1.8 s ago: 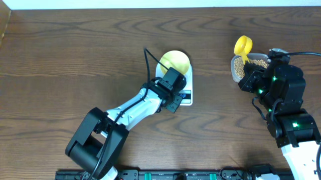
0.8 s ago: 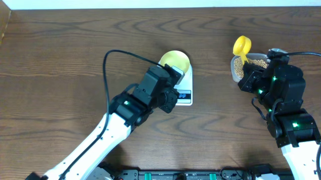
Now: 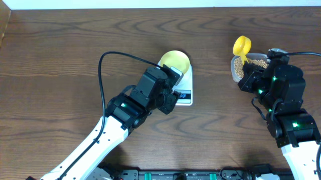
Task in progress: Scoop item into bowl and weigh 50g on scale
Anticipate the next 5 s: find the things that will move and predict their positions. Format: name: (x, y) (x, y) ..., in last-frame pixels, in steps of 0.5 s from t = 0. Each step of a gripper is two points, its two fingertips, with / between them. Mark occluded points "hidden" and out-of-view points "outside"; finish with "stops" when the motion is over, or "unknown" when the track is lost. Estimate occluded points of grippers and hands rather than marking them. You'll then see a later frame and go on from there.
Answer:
yellow measuring scoop: (243, 49) (243, 49) (242, 51) (243, 46) (246, 45) (249, 44) (251, 38) (254, 29) (250, 32) (243, 35) (243, 35)
robot's left gripper: (169, 87)/(180, 95) (138, 76)/(158, 78) (134, 77)/(159, 77) (134, 77)/(159, 77) (131, 83)/(156, 83) (130, 85)/(155, 86) (130, 85)/(156, 86) (134, 81)/(160, 82) (136, 83)/(158, 84) (158, 88)/(159, 88) (174, 90)/(174, 90)
robot's right gripper: (246, 65)/(246, 65) (246, 65)/(246, 65) (245, 67)/(245, 67) (246, 62)/(246, 62) (253, 60)/(253, 60) (252, 60)/(252, 60) (253, 56)/(253, 56) (255, 49)/(255, 49) (252, 52)/(252, 52) (246, 55)/(246, 55) (246, 55)/(246, 55)

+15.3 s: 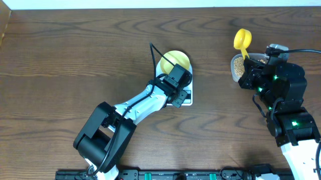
robot's left gripper: (176, 96)/(176, 96) (173, 97)/(173, 98) (174, 93)/(174, 94) (174, 96)/(175, 96) (177, 95)/(177, 95) (177, 96)/(178, 96) (176, 95)/(177, 95) (176, 95)/(177, 96) (176, 97)/(176, 97) (175, 97)/(176, 98) (168, 76)/(169, 76)

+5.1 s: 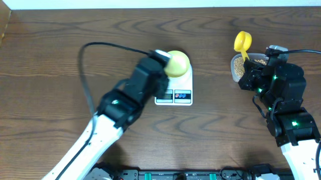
yellow measuring scoop: (243, 45) (242, 52) (241, 56) (242, 43) (240, 42) stops
robot's left gripper: (156, 70)/(160, 71) (110, 64)/(138, 65) (110, 67)/(138, 68) (121, 60)/(149, 62) (147, 66)/(159, 68) (164, 84)/(165, 85) (177, 94)/(178, 94) (178, 94)/(178, 94) (177, 93)/(178, 93) (178, 94)/(179, 94) (177, 95)/(178, 96)
robot's right gripper: (247, 62)/(247, 62) (243, 69)/(243, 69) (244, 68)/(244, 68) (245, 55)/(245, 55) (242, 53)/(242, 53) (241, 57)/(241, 57) stops

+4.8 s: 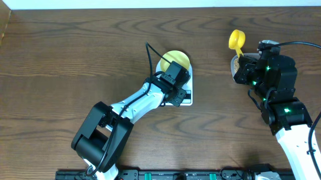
robot's left gripper: (177, 95)/(178, 95) (178, 95)/(178, 96) (178, 94)/(178, 95) (176, 96)/(177, 97) (176, 96)/(177, 96) (176, 96)/(176, 96) (176, 96)/(176, 96) (176, 96)/(176, 97) (175, 96)/(176, 96) (173, 79)/(174, 79) (168, 82)/(169, 83)

